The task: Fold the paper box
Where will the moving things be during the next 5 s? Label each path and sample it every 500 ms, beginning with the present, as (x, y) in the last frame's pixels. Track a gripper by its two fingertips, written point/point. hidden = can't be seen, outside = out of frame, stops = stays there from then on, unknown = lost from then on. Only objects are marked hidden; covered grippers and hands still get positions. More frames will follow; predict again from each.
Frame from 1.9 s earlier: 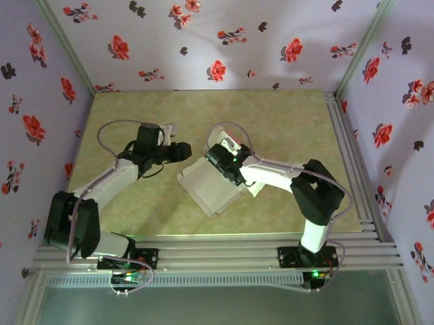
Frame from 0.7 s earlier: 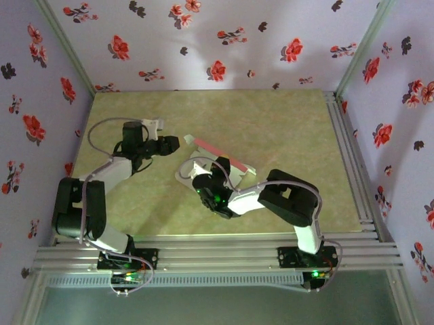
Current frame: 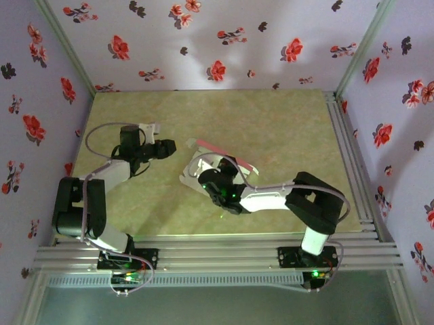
robot's left gripper: (170, 145)/(177, 144) (171, 144)/(177, 143) (171, 145)/(177, 144) (174, 144)/(180, 144) (180, 136)/(187, 137) (191, 135)/(198, 138) (201, 134)/(206, 137) (206, 140)/(209, 142) (192, 131)/(196, 132) (194, 139)/(200, 139) (200, 146)/(205, 148)
robot's right gripper: (230, 155)/(230, 155) (238, 145)/(238, 145) (238, 151)/(238, 151) (236, 150)/(236, 149) (236, 151)/(236, 151) (239, 151)/(239, 150) (245, 152)/(246, 152) (246, 154)/(246, 154) (244, 153)/(244, 153) stops

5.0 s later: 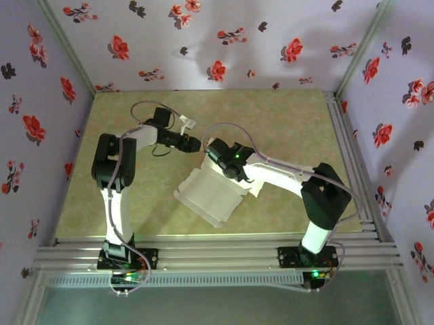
robot's left gripper: (200, 146)/(205, 148) (203, 154)/(208, 156) (204, 151)/(208, 153) (206, 150)/(209, 151) (204, 151)/(208, 153) (202, 151)/(208, 154) (203, 153)/(208, 156) (201, 155)/(207, 159) (201, 157)/(206, 160) (197, 152)/(201, 155) (184, 147)/(190, 149)

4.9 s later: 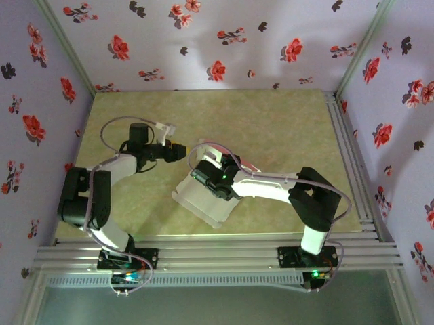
robot's left gripper: (184, 147)/(190, 149) (188, 148)/(195, 150) (197, 151)/(202, 154) (202, 153)/(206, 156) (204, 151)/(206, 153) (206, 153)/(210, 155) (207, 153)/(208, 154) (209, 156)/(210, 157) (211, 157)/(213, 158) stops
robot's right gripper: (235, 157)/(236, 157) (235, 156)/(235, 156) (235, 156)/(235, 156) (235, 155)/(235, 155) (235, 155)/(235, 155) (236, 155)/(236, 155) (235, 155)/(235, 155) (229, 155)/(237, 147) (226, 144)/(243, 140) (224, 148)/(233, 148) (221, 148)/(230, 148)

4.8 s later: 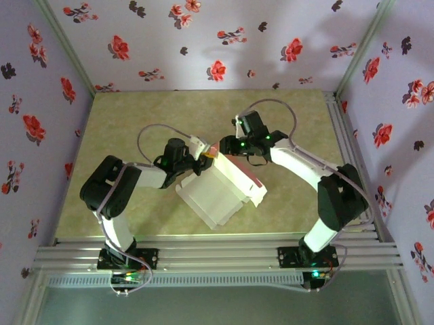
robot's left gripper: (212, 155)/(215, 157) (212, 155)/(215, 158) (210, 156)/(213, 160) (208, 159)/(212, 162) (207, 160)/(210, 163) (209, 160)/(210, 161) (209, 158)/(211, 159) (207, 157)/(211, 159) (202, 155)/(207, 158) (199, 153)/(203, 155) (203, 153)/(206, 154)
robot's right gripper: (222, 148)/(231, 148) (221, 148)/(229, 149) (217, 150)/(225, 150) (215, 151)/(223, 152) (216, 151)/(223, 152) (216, 151)/(221, 152) (214, 151)/(219, 153) (213, 152)/(219, 154) (215, 150)/(220, 153) stops

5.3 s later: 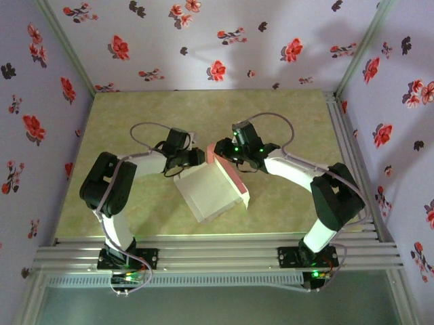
robot's right gripper: (217, 149)/(222, 151) (217, 149)/(221, 151) (216, 149)/(221, 151) (216, 148)/(221, 151) (218, 147)/(223, 149) (217, 147)/(224, 149) (216, 146)/(223, 149) (215, 145)/(224, 148) (216, 142)/(226, 145) (215, 135)/(224, 139) (215, 133)/(223, 137)

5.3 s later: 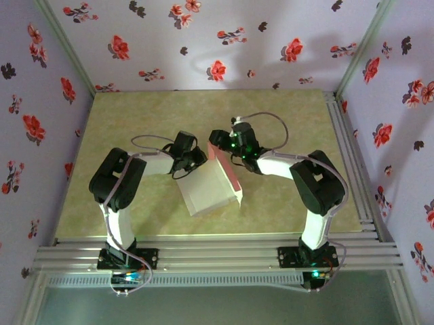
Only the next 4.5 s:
robot's left gripper: (204, 161)/(205, 159) (203, 161)/(204, 160) (203, 161)/(205, 160) (203, 161)/(205, 160) (201, 160)/(202, 159) (204, 150)/(205, 149) (205, 150)/(206, 150) (210, 149)/(211, 148) (213, 148)/(214, 148) (214, 148)/(214, 147)

